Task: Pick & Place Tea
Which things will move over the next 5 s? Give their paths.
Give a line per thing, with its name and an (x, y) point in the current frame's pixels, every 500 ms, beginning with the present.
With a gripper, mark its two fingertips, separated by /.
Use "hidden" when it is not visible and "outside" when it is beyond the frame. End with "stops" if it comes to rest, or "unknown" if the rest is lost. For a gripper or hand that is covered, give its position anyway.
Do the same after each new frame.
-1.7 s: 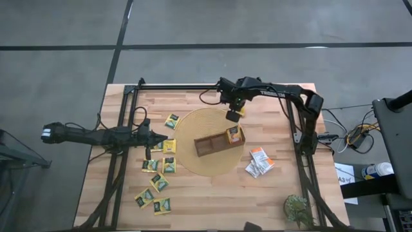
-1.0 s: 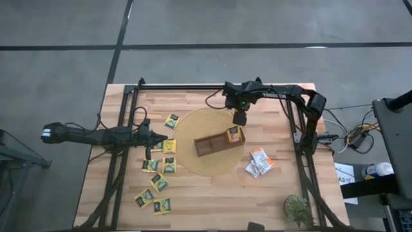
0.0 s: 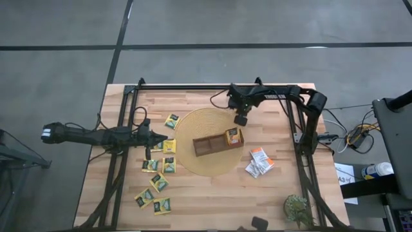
yellow tea bag with dark label: (239, 113) hidden hidden (232, 135) (232, 137) (232, 133) (231, 131) (231, 130) (231, 130) (231, 131) hidden
robot's right gripper: (240, 112)/(240, 112) (238, 106)/(238, 106) (229, 127)/(229, 127) (230, 145)/(230, 145) (234, 143)/(234, 143) (234, 139)/(234, 139) (231, 136)/(231, 135) (234, 130)/(235, 125) (238, 124)/(240, 118) (235, 124)/(238, 119) (231, 133)/(235, 129)

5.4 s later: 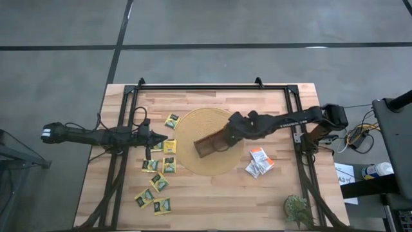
robot's right gripper: (233, 128)/(237, 124) (237, 131)/(241, 127) (232, 131)/(236, 127) (231, 136)/(235, 133) (227, 133)/(229, 130) (225, 134)/(228, 131) (231, 137)/(233, 135) (238, 129)/(240, 127) stops

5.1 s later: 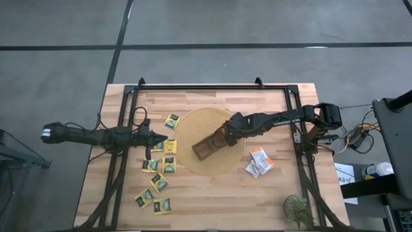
robot's right gripper: (237, 131)/(239, 130) (237, 131)/(237, 131) (242, 138)/(243, 137) (242, 141)/(243, 141) (242, 141)/(243, 141) (241, 139)/(243, 139) (238, 138)/(241, 138) (229, 136)/(232, 134) (209, 147)/(210, 144) (201, 162)/(201, 161) (204, 159)/(204, 159)

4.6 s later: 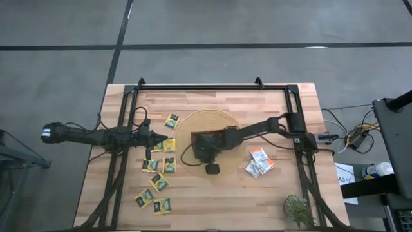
wooden organizer box: (216, 139) (216, 139) (218, 138) (219, 135) (221, 131) stops
round woven placemat: (210, 144) (210, 144) (212, 142) (214, 139) (216, 137) stops
yellow tea bag with dark label: (231, 133) (231, 133) (233, 131) (235, 128) (237, 126) stops
robot's right gripper: (200, 161)/(200, 160) (205, 159)/(205, 159) (206, 157)/(206, 157) (207, 153)/(207, 153) (208, 151)/(208, 151) (210, 150)/(210, 150) (204, 149)/(204, 149) (212, 152)/(212, 152) (219, 154)/(219, 154) (241, 162)/(241, 162) (247, 165)/(247, 165)

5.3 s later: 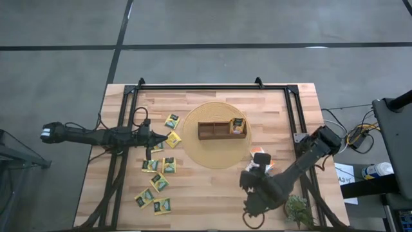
orange and white tea bag: (259, 155) (259, 155) (259, 155) (259, 155) (258, 154) (256, 153) hidden hidden hidden hidden (228, 122)
orange and white tea bag: (265, 166) hidden hidden hidden hidden hidden hidden (259, 160) stops
robot's right gripper: (251, 169)/(251, 169) (260, 165)/(260, 165) (265, 166)/(267, 161) (265, 163)/(268, 155) (261, 160)/(263, 154) (259, 157)/(259, 157) (255, 153)/(255, 153) (250, 143)/(250, 143) (240, 133)/(240, 133) (238, 125)/(238, 125) (227, 125)/(227, 125)

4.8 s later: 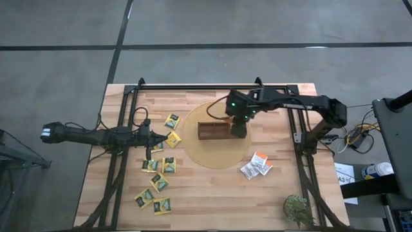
orange and white tea bag: (232, 119) (223, 125) stops
robot's right gripper: (233, 123)/(233, 123) (228, 128)/(228, 127) (227, 132)/(227, 132) (229, 123)/(229, 123) (228, 122)/(228, 122) (228, 121)/(228, 121) (228, 121)/(228, 121) (227, 123)/(227, 119) (225, 121)/(225, 119) (230, 120)/(231, 117) (228, 127)/(230, 125)

